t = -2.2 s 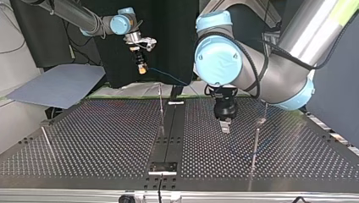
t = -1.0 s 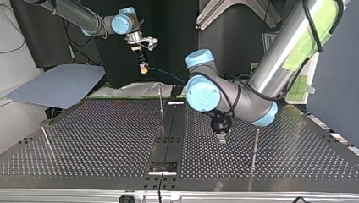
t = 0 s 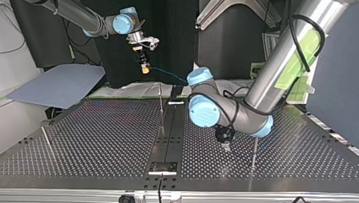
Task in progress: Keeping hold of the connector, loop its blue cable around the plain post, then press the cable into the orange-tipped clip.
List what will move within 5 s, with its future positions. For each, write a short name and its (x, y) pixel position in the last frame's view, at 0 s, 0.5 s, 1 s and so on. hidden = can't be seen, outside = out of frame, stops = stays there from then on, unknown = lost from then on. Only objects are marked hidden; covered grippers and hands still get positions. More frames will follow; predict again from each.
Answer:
robot's left gripper: (230, 145) (230, 143) (232, 141) (231, 135) (229, 130) (226, 126) (225, 127) (230, 125) (221, 118) (214, 111) (206, 102)

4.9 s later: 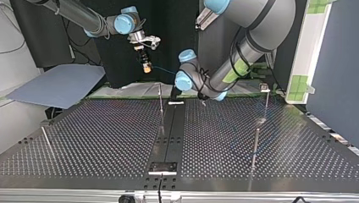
robot's left gripper: (208, 103) (205, 99) (201, 93) (195, 88) (192, 85) (191, 79) (182, 81) (176, 76) (175, 79) (182, 80) (188, 81)

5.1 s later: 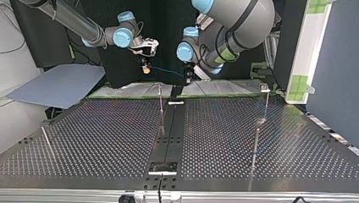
blue cable with connector: (227, 116) (226, 116) (223, 115) (220, 115) (217, 116) (215, 117) (213, 118) (212, 120) (211, 121) stops
robot's left gripper: (189, 82) (189, 81) (183, 79) (178, 82) (176, 87) (175, 91) (173, 96) (171, 100) (173, 102) (175, 104) (176, 104)
robot's right gripper: (147, 69) (147, 69) (142, 70) (138, 74) (129, 76) (126, 78) (124, 81) (122, 85) (120, 89) stops

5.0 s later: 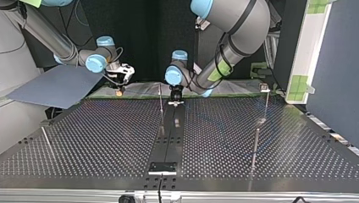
robot's left gripper: (176, 104) (176, 103) (176, 99) (176, 96) (173, 88) (171, 84) (169, 75) (168, 74) (171, 75) stops
robot's right gripper: (121, 91) (121, 91) (121, 91) (121, 91) (122, 91) (122, 91) (122, 90) (123, 90) (123, 90) (124, 89) (124, 84)

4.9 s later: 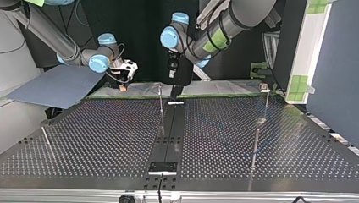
blue cable with connector: (213, 122) (214, 121) (215, 121) (217, 120) (219, 120) (221, 119) (221, 119) (221, 119) (222, 118) stops
robot's right gripper: (124, 86) (123, 84) (124, 87) (129, 84) (135, 78) (135, 72) (133, 78) (132, 75) (136, 73) (139, 71) (142, 71)

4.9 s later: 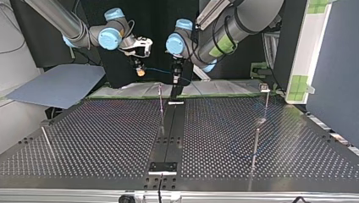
robot's left gripper: (175, 80) (175, 81) (176, 81) (183, 85) (181, 81) (180, 87) (179, 92) (189, 89) (185, 93) (189, 91) (184, 90)

